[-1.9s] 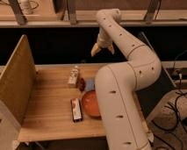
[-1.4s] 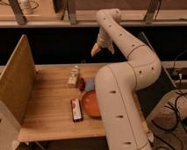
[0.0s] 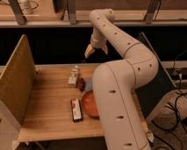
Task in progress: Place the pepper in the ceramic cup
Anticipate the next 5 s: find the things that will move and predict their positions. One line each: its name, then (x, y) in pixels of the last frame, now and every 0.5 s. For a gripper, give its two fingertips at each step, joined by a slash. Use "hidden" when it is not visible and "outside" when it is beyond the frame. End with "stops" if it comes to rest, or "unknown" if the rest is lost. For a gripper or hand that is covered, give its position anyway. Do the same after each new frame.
robot's right gripper: (88, 59)/(104, 56) (88, 62)/(105, 59) (90, 69)/(107, 65) (95, 72)/(112, 67) (84, 70)/(101, 64) (77, 75)/(92, 68) (76, 78)/(91, 71) (74, 80)/(87, 71) (75, 81)/(89, 73) (75, 84)/(88, 76) (74, 85)/(87, 77)

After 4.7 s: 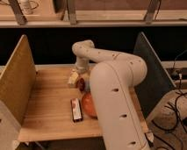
robot's right gripper: (74, 85)/(87, 77) (74, 85)/(87, 77) (72, 90)/(84, 81) (74, 93)/(86, 84) (75, 92)/(88, 85) (74, 91)/(86, 82) (72, 89)/(83, 79) (70, 90)/(81, 80) (69, 94)/(79, 85) (72, 92)/(78, 87) (76, 89)/(77, 89)

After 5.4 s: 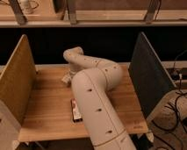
dark red pepper: hidden hidden (91, 67) (93, 68) (97, 69) (101, 71) (105, 72) (107, 74) (105, 70) (102, 71) (99, 72)
robot's right gripper: (76, 87)/(77, 86) (80, 77)/(81, 76) (85, 67)/(86, 66) (93, 65)/(94, 64) (100, 67)/(101, 66) (99, 68)/(100, 67) (103, 69)/(104, 69) (104, 71)/(105, 70) (103, 67)/(104, 66) (101, 66)/(102, 66) (96, 69)/(99, 68)

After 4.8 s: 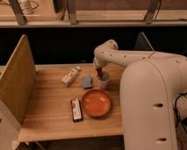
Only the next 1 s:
robot's right gripper: (97, 69)/(98, 68) (93, 70)/(102, 67) (89, 71)/(105, 66)

